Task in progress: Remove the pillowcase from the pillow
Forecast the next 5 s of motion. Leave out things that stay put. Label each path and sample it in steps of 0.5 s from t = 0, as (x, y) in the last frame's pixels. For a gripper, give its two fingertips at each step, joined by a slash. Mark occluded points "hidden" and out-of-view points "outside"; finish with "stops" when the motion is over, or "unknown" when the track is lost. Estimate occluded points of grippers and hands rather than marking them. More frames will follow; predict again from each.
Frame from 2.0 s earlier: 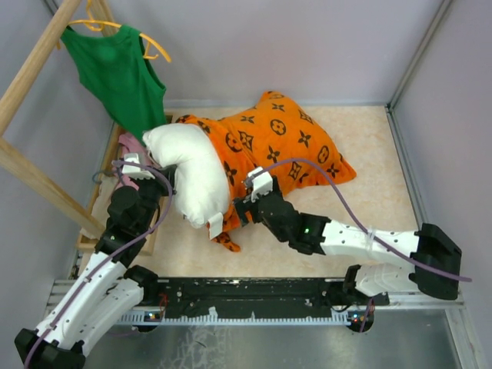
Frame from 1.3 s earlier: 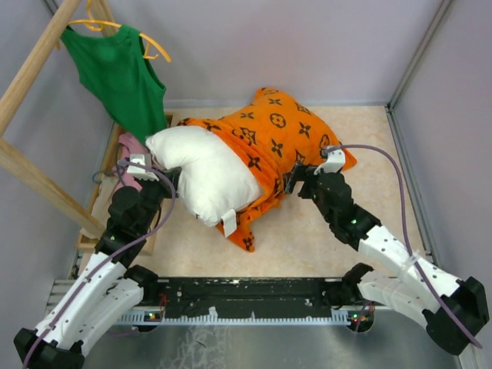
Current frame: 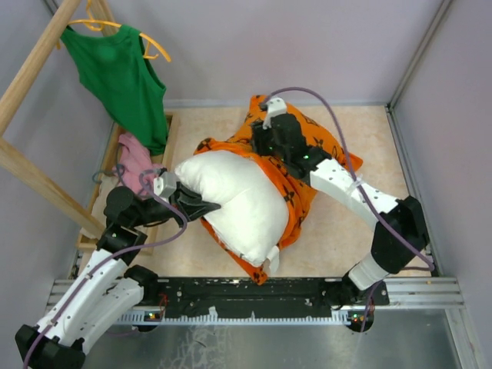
white pillow: (263, 180) (263, 180) (263, 180) (265, 182) (262, 179) (254, 173) (244, 166) stops
orange patterned pillowcase: (284, 168) (286, 165) (286, 167) (289, 170) (291, 169) (287, 167) (282, 164) (284, 162) (282, 160) (280, 159) (280, 164)
robot's left gripper: (220, 205)/(220, 205) (220, 205)/(220, 205) (221, 206)/(221, 206) (222, 206)/(222, 206) (220, 205)/(220, 205) (195, 170)/(195, 170) (170, 166)/(170, 166) (168, 166)/(168, 166) (166, 168)/(166, 168) stops
robot's right gripper: (252, 141)/(264, 137) (274, 136)/(276, 136) (217, 142)/(239, 125) (234, 152)/(238, 150) (254, 140)/(275, 137) (266, 155)/(293, 149) (247, 231)/(272, 218) (215, 230)/(243, 221) (278, 208)/(279, 208) (273, 200)/(299, 198) (229, 136)/(257, 128)

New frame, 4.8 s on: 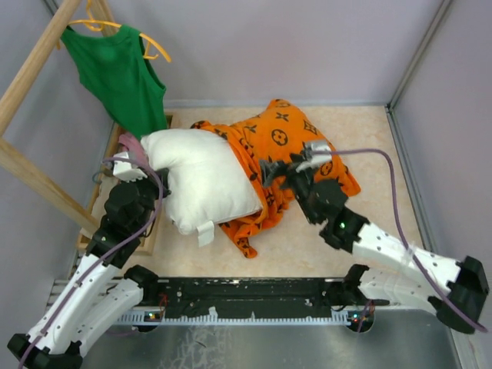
white pillow: (241, 166) (239, 168) (241, 169) (244, 169) (249, 171) (248, 175) (245, 174) (237, 172) (237, 170) stops
orange patterned pillowcase: (280, 164) (280, 165) (284, 165) (284, 166) (288, 167) (295, 171) (294, 174) (285, 173) (283, 170) (282, 160) (281, 161)
robot's left gripper: (164, 168)/(164, 168) (164, 169)/(164, 169) (169, 170)/(169, 170) (180, 169)/(180, 169) (183, 173)/(183, 173) (183, 174)/(183, 174) (172, 170)/(172, 170) (170, 166)/(170, 166) stops
robot's right gripper: (261, 158)/(290, 153) (236, 141)/(239, 139) (246, 131)/(271, 129) (201, 109)/(226, 99) (225, 135)/(227, 135) (273, 118)/(275, 118) (272, 107)/(300, 110) (254, 143)/(281, 138) (273, 124)/(298, 115) (265, 128)/(289, 118) (219, 139)/(245, 122)

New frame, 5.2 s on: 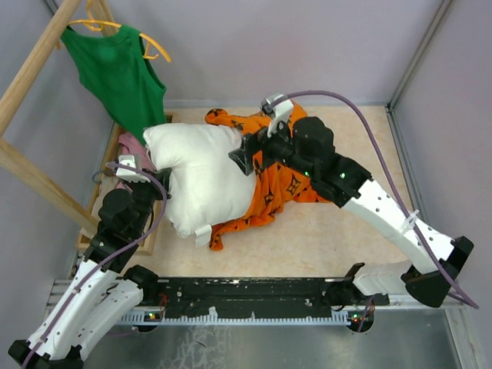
white pillow: (234, 168) (234, 168) (233, 167) (233, 166) (237, 157) (225, 164) (222, 165) (221, 167) (227, 171) (222, 177) (214, 179)
orange patterned pillowcase: (281, 161) (281, 161) (282, 159) (283, 157) (286, 144) (276, 150) (274, 151) (274, 153) (290, 161) (287, 171) (274, 175)
robot's left gripper: (168, 167)/(168, 167) (168, 167)/(168, 167) (166, 167)/(166, 167) (167, 167)/(167, 167) (169, 167)/(169, 167) (158, 167)/(158, 167) (156, 168)/(156, 168) (154, 170)/(154, 170) (160, 171)/(160, 171) (153, 173)/(153, 173) (143, 172)/(143, 172)
robot's right gripper: (229, 153)/(254, 136) (242, 235)/(265, 222) (221, 215)/(246, 208) (250, 221)/(258, 220) (304, 175)/(304, 175) (249, 210)/(273, 196) (256, 122)/(281, 118) (265, 126)/(270, 126) (333, 130)/(333, 130) (334, 130)/(350, 145) (290, 167)/(315, 173)

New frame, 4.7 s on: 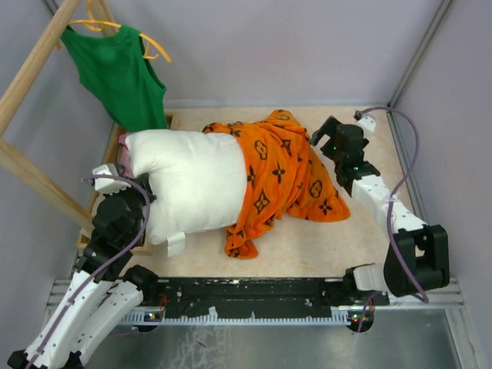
white pillow: (215, 180) (214, 179) (229, 182) (226, 181) (218, 180) (210, 179) (214, 180) (219, 181) (216, 152) (219, 135) (223, 145)
orange patterned pillowcase: (277, 175) (273, 175) (295, 179) (295, 175) (287, 174) (278, 172) (284, 176) (292, 180) (283, 169) (276, 163) (279, 165)
robot's left gripper: (145, 173)/(145, 173) (143, 171)/(143, 171) (152, 174)/(152, 174) (145, 173)/(145, 173) (141, 172)/(141, 172) (140, 173)/(140, 173) (136, 174)/(136, 174) (134, 176)/(134, 176) (152, 130)/(152, 130) (170, 90)/(170, 90) (173, 108)/(173, 108)
robot's right gripper: (315, 134)/(337, 147) (283, 178)/(307, 183) (348, 166)/(349, 166) (309, 162)/(332, 174) (305, 193)/(327, 202) (271, 209)/(294, 210) (277, 195)/(279, 195) (344, 181)/(344, 181) (309, 158)/(332, 167) (278, 174)/(302, 172) (274, 118)/(301, 119)

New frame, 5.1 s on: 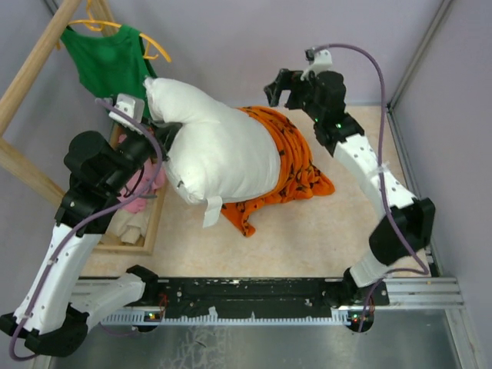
white pillow: (224, 148) (228, 157) (239, 156) (239, 155) (246, 152) (254, 148) (263, 145) (277, 140) (279, 137) (278, 137) (257, 137)
orange patterned pillowcase: (280, 166) (281, 168) (310, 178) (313, 187) (316, 197) (318, 199) (319, 200) (322, 199) (324, 199) (320, 198) (292, 193)
robot's left gripper: (181, 122)/(181, 122) (187, 133)/(187, 133) (172, 131)/(172, 131) (168, 124)/(168, 124) (166, 115)/(196, 116) (212, 190)/(230, 185) (239, 177)/(247, 165) (248, 164)/(265, 154) (242, 173)/(262, 164) (263, 161)/(265, 161) (231, 138)/(231, 138)
robot's right gripper: (264, 89)/(290, 87) (247, 127)/(259, 124) (327, 137)/(328, 137) (334, 145)/(334, 145) (345, 150)/(346, 150) (342, 152)/(342, 152) (343, 151)/(344, 151) (346, 151)/(346, 151) (345, 151)/(346, 151) (343, 150)/(344, 150) (307, 143)/(332, 152)

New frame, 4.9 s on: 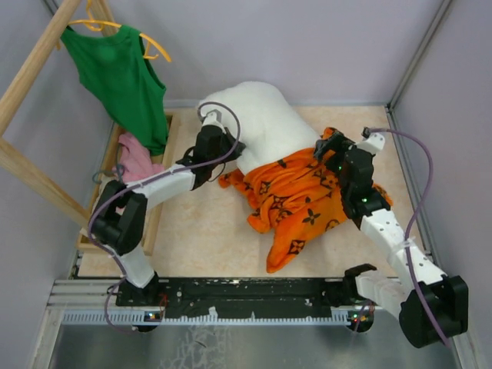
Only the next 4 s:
white pillow: (267, 138) (226, 133) (206, 131) (206, 131) (206, 131) (194, 132) (175, 138) (166, 142) (162, 143)
orange patterned pillowcase: (301, 196) (263, 185) (244, 180) (244, 180) (244, 180) (239, 182) (233, 200) (226, 210) (221, 214)
green tank top: (121, 79) (117, 79) (113, 77) (112, 77) (112, 77) (106, 72) (99, 70) (96, 69) (95, 69)
yellow clothes hanger: (114, 32) (113, 34) (111, 37) (110, 38) (110, 38) (106, 40) (102, 43) stops
robot's left gripper: (242, 145)/(242, 145) (197, 132)/(197, 132) (184, 132)/(184, 132) (184, 132)/(184, 132) (183, 134)/(183, 134) (171, 134)/(171, 134) (150, 143)/(150, 143) (133, 149)/(133, 149) (133, 150)/(133, 150)
robot's right gripper: (319, 141)/(340, 152) (257, 187)/(286, 178) (270, 204)/(293, 202) (285, 204)/(292, 221) (275, 198)/(278, 209) (284, 205)/(284, 205) (320, 223)/(320, 223) (292, 198)/(317, 206) (216, 229)/(238, 218)

